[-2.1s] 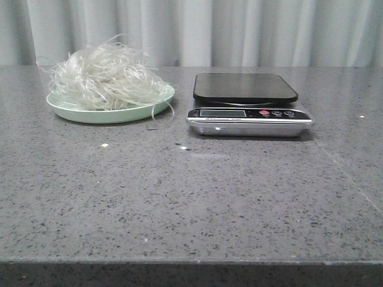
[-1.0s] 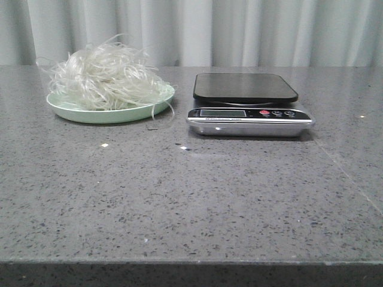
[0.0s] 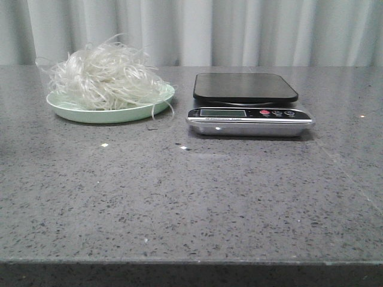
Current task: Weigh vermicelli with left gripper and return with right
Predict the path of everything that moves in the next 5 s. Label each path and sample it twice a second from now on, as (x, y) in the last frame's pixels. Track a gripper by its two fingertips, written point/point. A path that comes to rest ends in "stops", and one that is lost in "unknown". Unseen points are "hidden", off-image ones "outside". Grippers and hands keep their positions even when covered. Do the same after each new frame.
white vermicelli bundle: (108, 79) (108, 79) (108, 80) (110, 81) (108, 67) (105, 49) hidden (250, 61) stops
left gripper: outside outside (49, 62)/(99, 65) (62, 69)/(102, 73) (73, 57)/(97, 60) (72, 35)/(96, 37) outside (215, 44)/(240, 47) (209, 32)/(244, 33) (204, 22)/(247, 21) outside

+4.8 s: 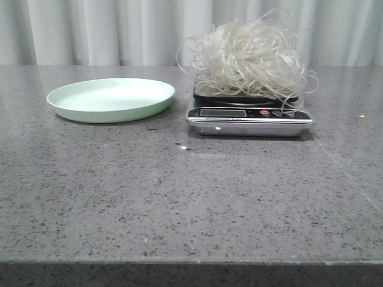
white vermicelli bundle: (250, 60) (250, 60) (250, 60) (250, 60) (250, 60) (247, 64) (245, 66) (246, 64) hidden hidden (111, 72)
right gripper: outside outside outside outside outside (240, 47)/(281, 49) (240, 51)/(273, 50) (242, 42)/(270, 43) outside outside (101, 41)/(125, 44)

